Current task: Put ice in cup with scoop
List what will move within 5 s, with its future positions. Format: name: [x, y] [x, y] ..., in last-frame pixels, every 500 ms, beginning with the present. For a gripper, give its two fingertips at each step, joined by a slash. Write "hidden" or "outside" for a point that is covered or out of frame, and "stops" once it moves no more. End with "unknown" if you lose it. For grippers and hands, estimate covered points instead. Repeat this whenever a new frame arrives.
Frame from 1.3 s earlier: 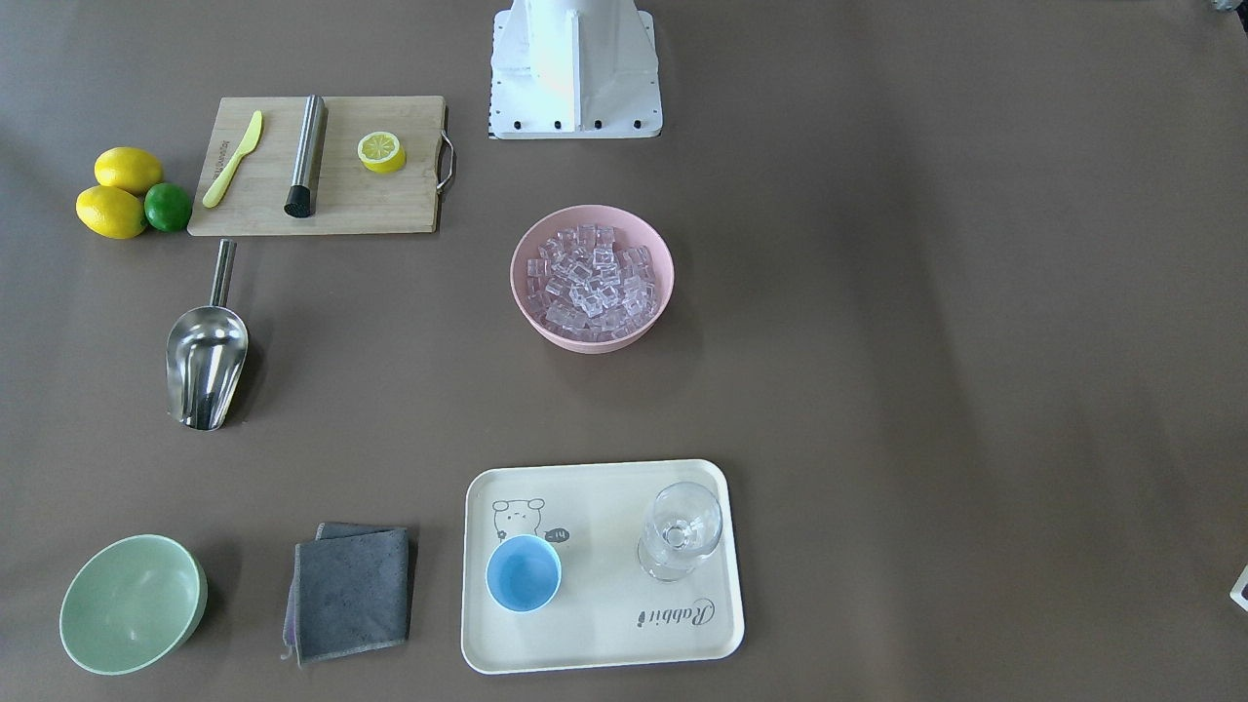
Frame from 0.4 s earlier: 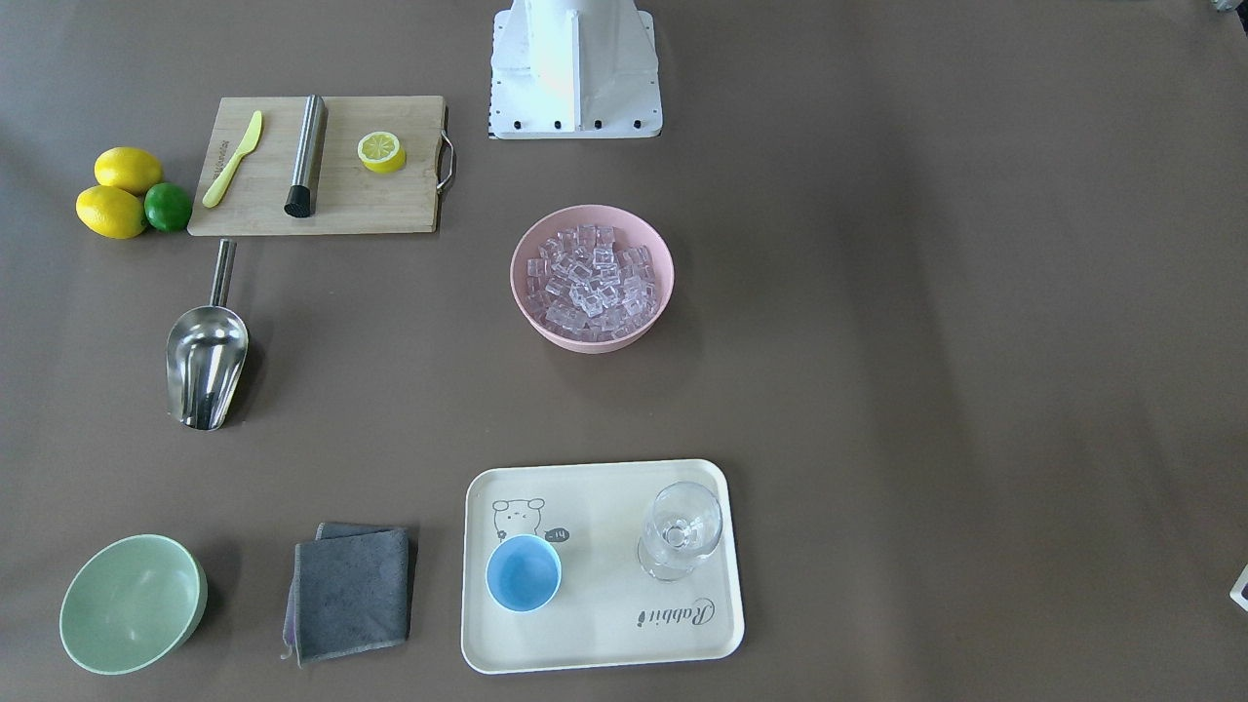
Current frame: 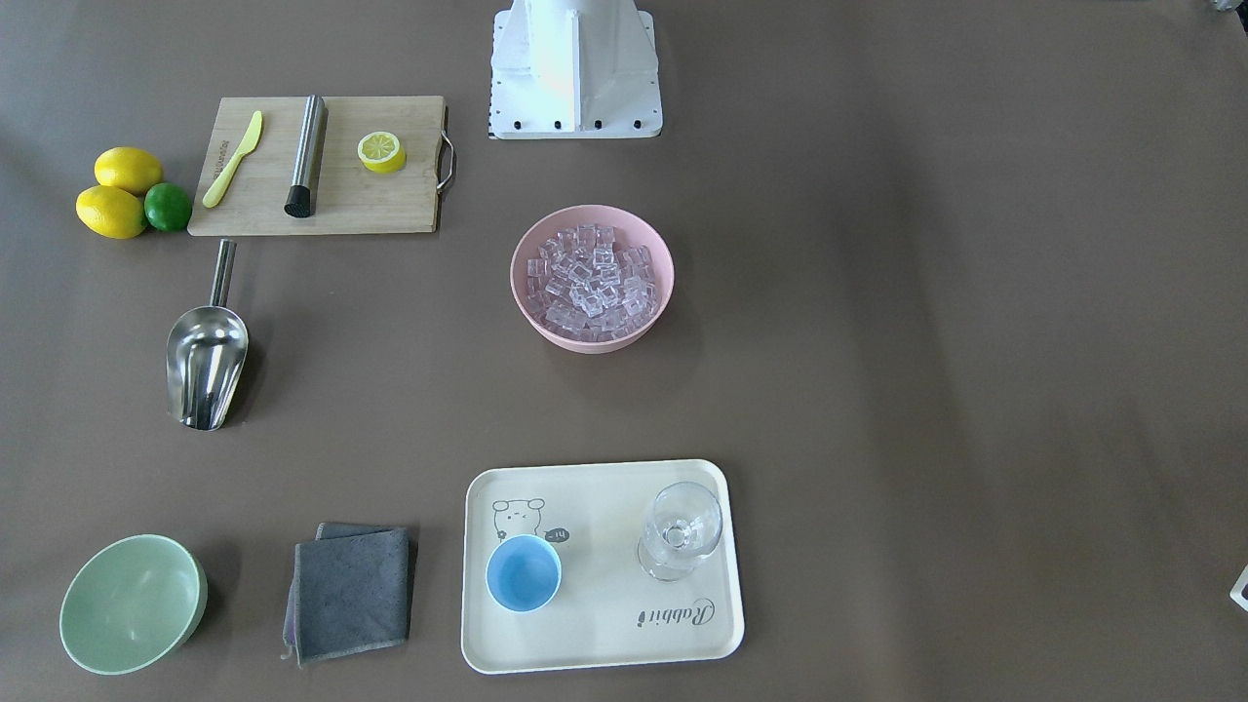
metal scoop: [207, 347] [207, 347] [207, 347] [207, 347] [207, 347] [207, 347] [202, 349] [194, 352] [186, 355] [203, 317] [222, 277]
robot's left gripper: outside outside/[1195, 266] [1166, 306]/[1101, 281] [1077, 326]/[1019, 289] [967, 337]/[921, 290] [882, 324]/[849, 270] [857, 322]/[825, 267] [835, 320]/[806, 263] [815, 326]/[787, 267] [798, 322]/[773, 262] [733, 310]/[715, 252]
robot's right gripper: outside outside [36, 310]/outside [149, 298]/[77, 294] [243, 274]/[173, 272] [269, 268]/[200, 267] [264, 271]/[208, 271] [245, 275]/[227, 275] [218, 267]/[200, 267] [199, 244]/[180, 247] [197, 235]/[178, 244]

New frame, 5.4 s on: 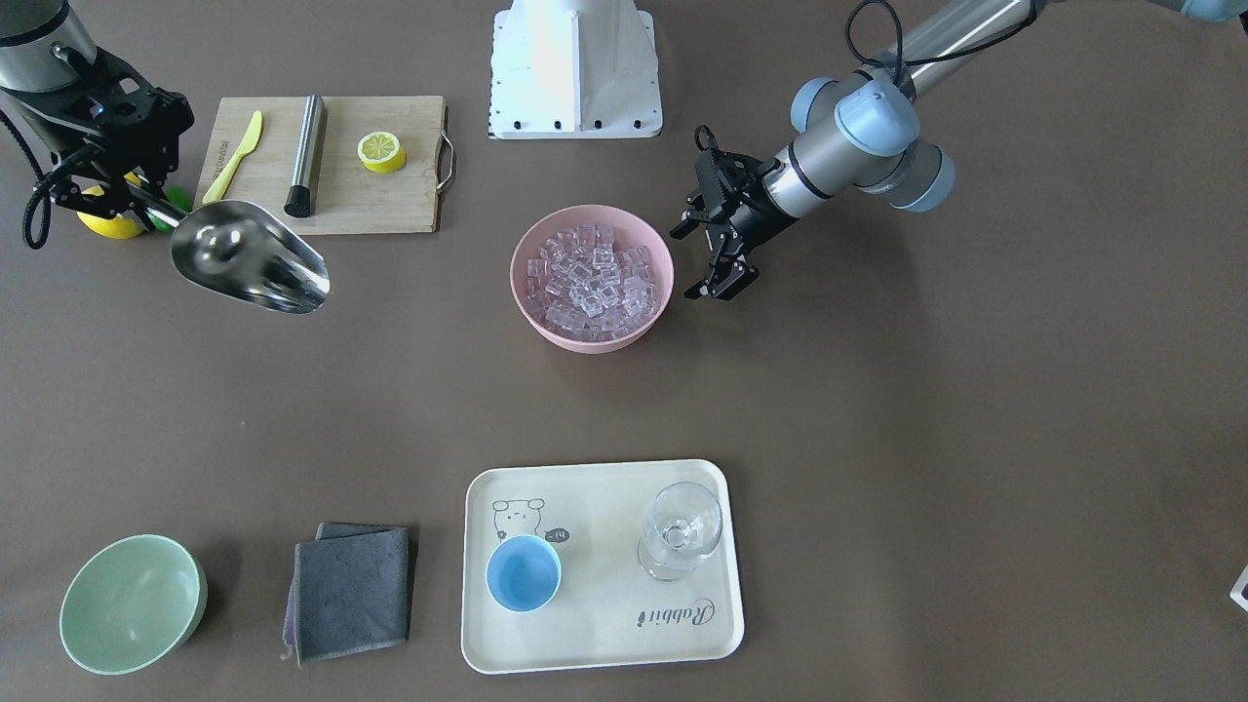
metal scoop: [236, 248] [254, 248] [293, 246] [363, 242] [415, 241] [449, 244] [483, 247] [492, 249] [495, 251] [503, 258] [511, 266]
robot's left gripper: [685, 295]/[671, 241] [685, 303]/[675, 251] [683, 327]/[670, 274] [665, 337]/[653, 282] [649, 326]/[640, 271] [648, 325]/[639, 269] [644, 324]/[636, 269] stops
robot's right gripper: [174, 217]/[158, 230] [138, 212]/[126, 227] [164, 217]/[157, 235] [234, 224]/[229, 243] [293, 203]/[290, 222] [337, 206]/[336, 224] [362, 209]/[360, 226] [379, 210]/[377, 227] [381, 210]/[379, 227] [390, 214]/[387, 230] [403, 226]/[400, 241]

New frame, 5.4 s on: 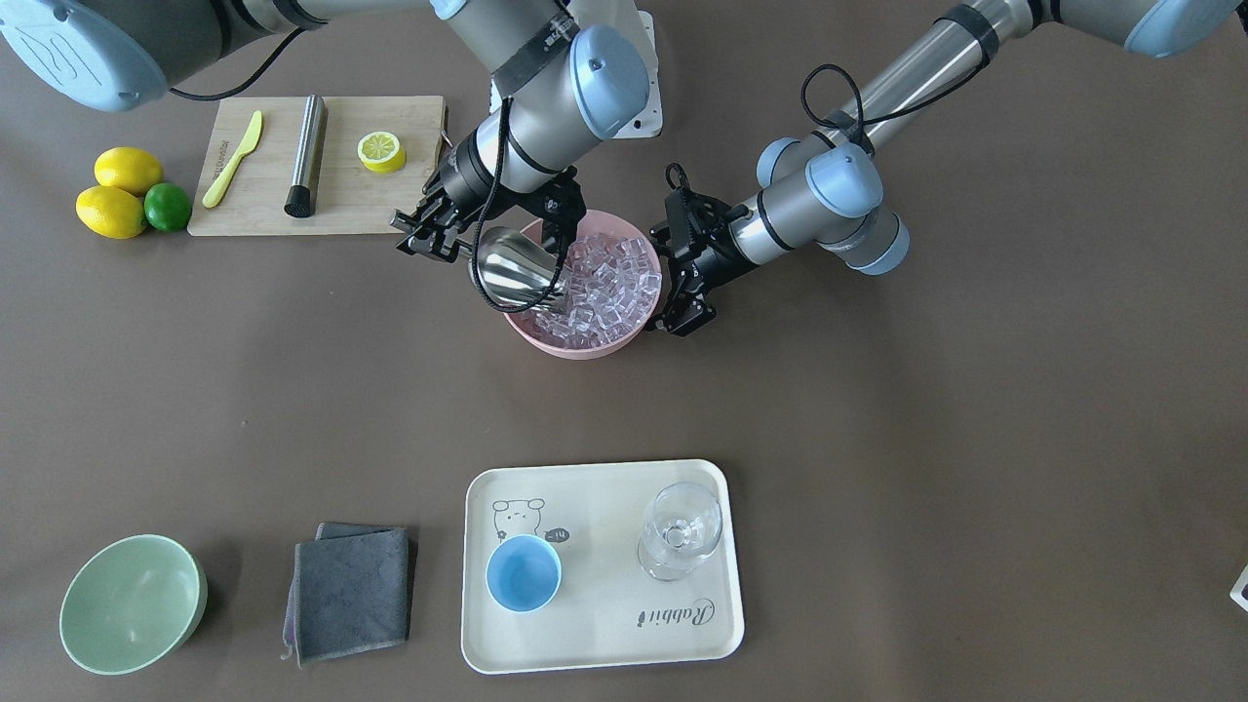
metal scoop: [517, 271] [523, 281] [529, 291] [534, 294] [540, 295] [547, 291] [542, 271] [536, 249] [517, 265] [480, 319] [443, 373]
few clear ice cubes: [573, 302] [579, 308] [584, 314] [589, 319] [594, 319] [598, 309] [569, 285] [535, 258] [506, 270] [475, 322] [443, 373]
robot's left gripper: [637, 326]/[628, 270] [638, 327]/[629, 270] [638, 327]/[629, 271] [638, 327]/[629, 271] [639, 328]/[630, 272] [640, 328]/[631, 272] [643, 328]/[634, 271] [660, 326]/[650, 269] [684, 313]/[669, 254] [713, 306]/[689, 246] [777, 313]/[738, 257]
robot's right gripper: [414, 241]/[411, 255] [429, 256]/[424, 270] [438, 266]/[432, 279] [441, 269]/[435, 281] [442, 272]/[434, 283] [450, 269]/[443, 281] [456, 254]/[447, 265] [457, 243]/[446, 254] [429, 271]/[415, 282] [387, 313]/[372, 325] [370, 320]/[353, 331]

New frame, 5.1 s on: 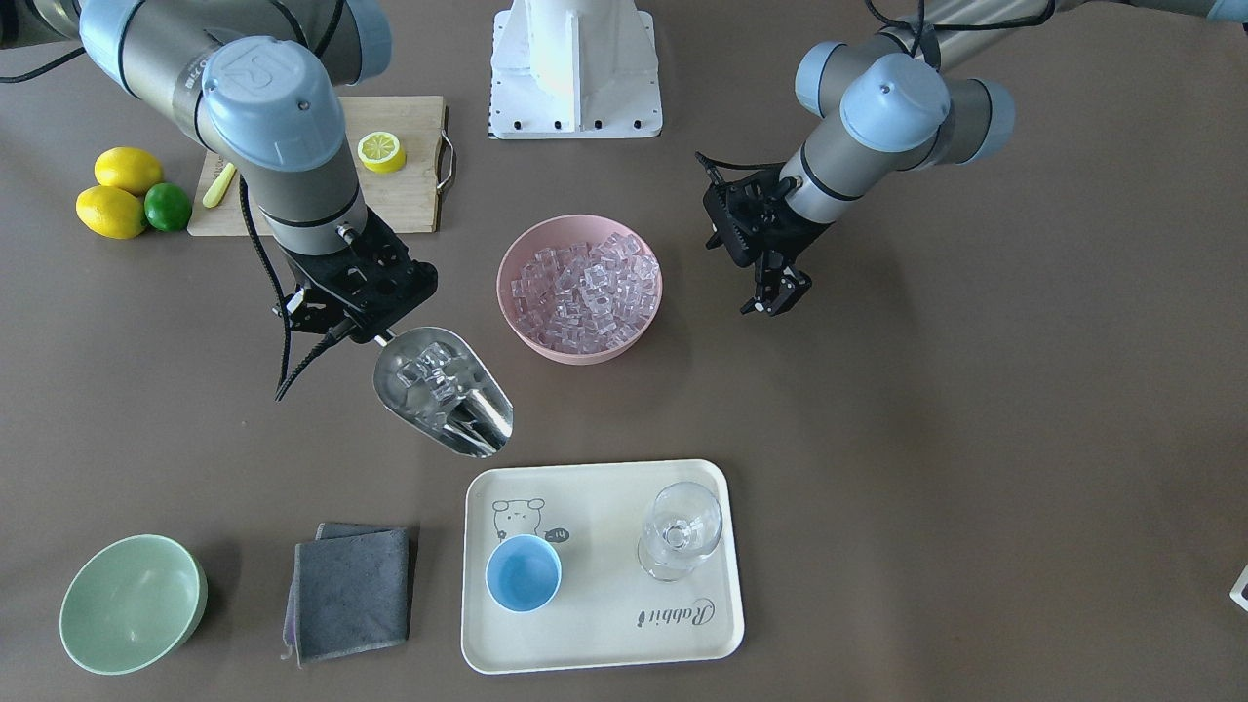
metal scoop: [435, 384] [436, 483] [444, 519] [454, 510] [460, 477] [465, 479] [417, 474] [362, 469] [299, 453] [207, 398] [123, 348]
few clear ice cubes: [437, 384] [443, 487] [452, 526] [464, 526] [477, 511] [502, 543] [514, 558] [523, 571] [530, 581] stops
robot's left gripper: [798, 320]/[755, 266] [893, 338]/[838, 294] [1026, 337]/[957, 302] [1209, 280]/[1132, 266] outside outside stops
robot's right gripper: [371, 325]/[354, 336] [368, 384]/[349, 395] [391, 402]/[372, 413] [390, 360]/[371, 371] [390, 341]/[371, 352] [395, 347]/[375, 358] [395, 347]/[375, 358] [314, 342]/[292, 353] [223, 299]/[199, 305] [154, 237]/[130, 240] [153, 241]/[132, 241]

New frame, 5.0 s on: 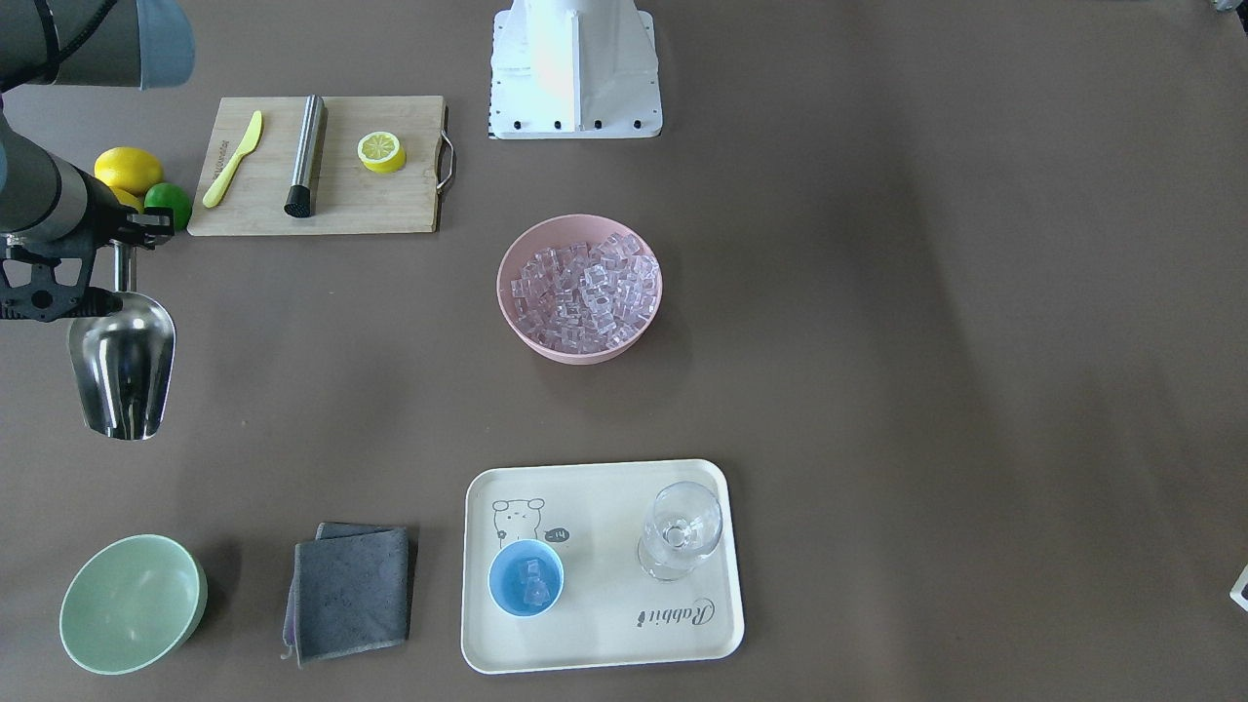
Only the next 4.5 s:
metal scoop: [121, 347] [156, 358] [192, 369] [218, 372] [221, 362] stops
robot's right gripper: [152, 239]/[131, 240] [192, 273]/[173, 273] [244, 284]/[226, 283] [257, 279]/[240, 278] [275, 278]/[221, 276] [252, 289]/[177, 286] [31, 322]/outside outside outside outside

